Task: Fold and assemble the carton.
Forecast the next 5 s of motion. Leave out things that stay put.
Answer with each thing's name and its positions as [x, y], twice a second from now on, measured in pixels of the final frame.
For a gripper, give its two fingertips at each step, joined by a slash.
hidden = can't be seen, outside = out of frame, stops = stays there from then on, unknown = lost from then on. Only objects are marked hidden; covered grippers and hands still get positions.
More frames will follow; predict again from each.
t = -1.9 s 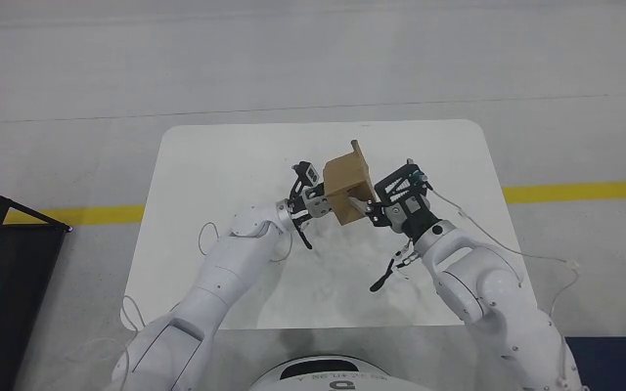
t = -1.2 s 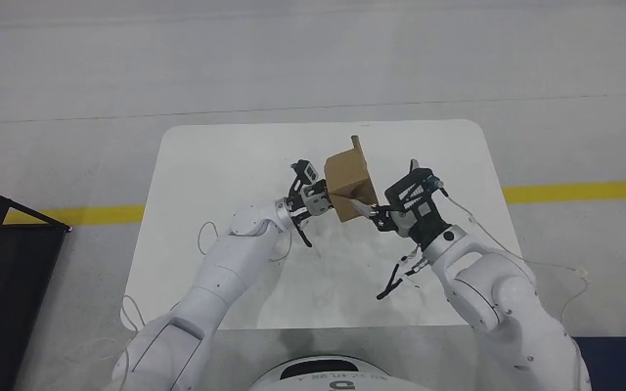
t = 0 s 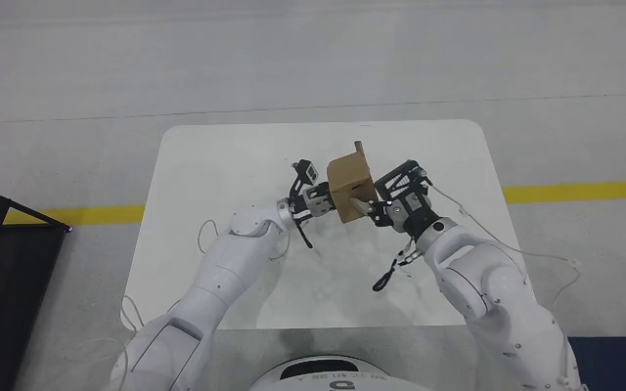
brown cardboard carton: [352, 186] [348, 186] [345, 177] [340, 168] [337, 182] [337, 209] stops
robot's left gripper: [359, 183]/[359, 183] [358, 181]/[358, 181] [346, 166]/[346, 166] [326, 148]/[326, 148] [325, 155]/[326, 155] [291, 165]/[308, 169] [287, 143]/[305, 152] [268, 142]/[288, 153] [262, 155]/[278, 167] stops
robot's right gripper: [349, 202]/[406, 165] [345, 202]/[402, 167] [343, 211]/[397, 170] [355, 217]/[404, 172] [367, 221]/[414, 181] [361, 225]/[407, 188] [334, 242]/[375, 210] [339, 187]/[360, 178] [322, 184]/[355, 164] [362, 227]/[394, 218] [356, 175]/[382, 176]

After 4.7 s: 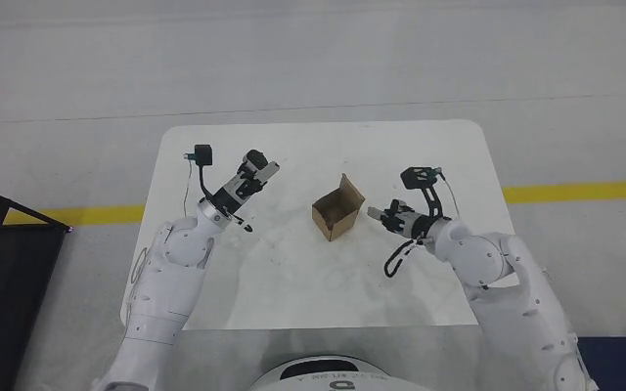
brown cardboard carton: [337, 209] [337, 209] [338, 209] [337, 206] [330, 195] [324, 195] [324, 195] [324, 195] [324, 197] [326, 205] [330, 209]
robot's left gripper: [262, 155]/[278, 167] [262, 155]/[278, 167] [262, 155]/[278, 167] [262, 155]/[278, 167] [262, 155]/[278, 167] [262, 155]/[278, 167] [262, 155]/[278, 167] [262, 155]/[278, 167] [265, 156]/[281, 167] [268, 154]/[287, 171] [250, 170]/[284, 196]
robot's right gripper: [364, 210]/[391, 208] [341, 161]/[369, 161] [333, 200]/[375, 190] [356, 195]/[371, 195] [346, 180]/[348, 180] [343, 182]/[343, 182] [343, 182]/[343, 182] [343, 182]/[343, 182] [346, 186]/[346, 186] [348, 190]/[348, 190] [345, 181]/[353, 176]

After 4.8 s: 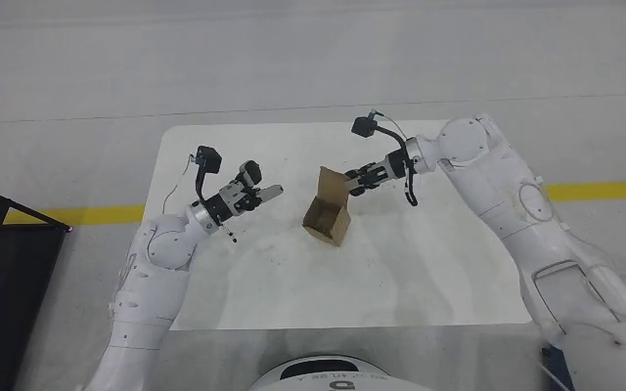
brown cardboard carton: [328, 210] [333, 207] [337, 204] [339, 203] [339, 193] [335, 194] [334, 195] [333, 196] [335, 199] [340, 206] [345, 214]
robot's left gripper: [258, 167]/[283, 191] [264, 172]/[298, 201] [294, 177]/[329, 207] [311, 181]/[333, 199] [325, 186]/[326, 187] [306, 176]/[331, 200] [277, 165]/[315, 197] [277, 166]/[315, 198] [275, 164]/[313, 194] [274, 156]/[313, 189] [275, 158]/[315, 191]
robot's right gripper: [343, 188]/[343, 188] [346, 178]/[376, 164] [384, 192]/[425, 184] [370, 194]/[416, 191] [357, 191]/[403, 187] [361, 174]/[405, 179] [350, 183]/[395, 182] [342, 196]/[381, 190] [353, 195]/[354, 195] [344, 223]/[369, 222] [361, 216]/[384, 207]

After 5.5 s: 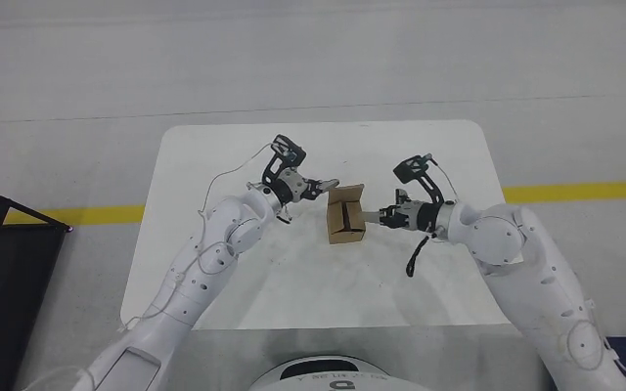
robot's left gripper: [299, 151]/[340, 185] [305, 135]/[347, 167] [314, 138]/[353, 171] [313, 142]/[351, 176] [315, 157]/[345, 199] [315, 149]/[348, 191] [318, 162]/[347, 205] [319, 165]/[347, 208] [319, 165]/[347, 208] [320, 166]/[348, 209] [318, 156]/[348, 198]
robot's right gripper: [359, 217]/[393, 199] [356, 227]/[398, 197] [352, 244]/[387, 206] [354, 238]/[388, 206] [352, 239]/[385, 205] [358, 232]/[394, 201] [348, 232]/[381, 200] [361, 247]/[384, 207] [349, 238]/[378, 203] [349, 226]/[372, 202] [353, 226]/[375, 204]

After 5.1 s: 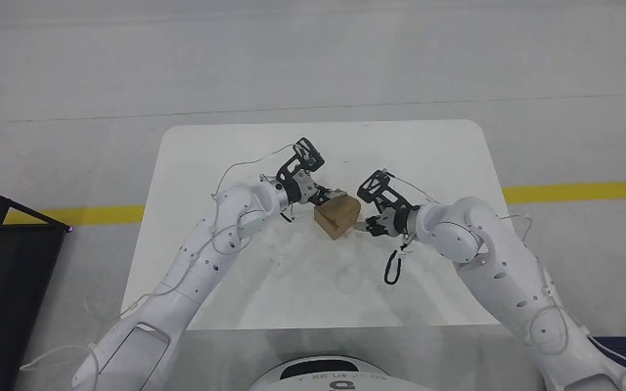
robot's left gripper: [316, 156]/[347, 198] [314, 161]/[344, 202] [319, 170]/[344, 204] [316, 172]/[339, 201] [323, 180]/[344, 207] [325, 184]/[344, 206] [325, 180]/[340, 200] [328, 183]/[342, 203] stops
robot's right gripper: [351, 228]/[377, 203] [346, 228]/[372, 200] [345, 218]/[370, 191] [351, 215]/[378, 188] [355, 215]/[383, 188] [349, 212]/[376, 186] [362, 215]/[388, 188] [351, 212]/[372, 188] [345, 212]/[367, 188] [351, 220]/[371, 193] [352, 216]/[370, 192]

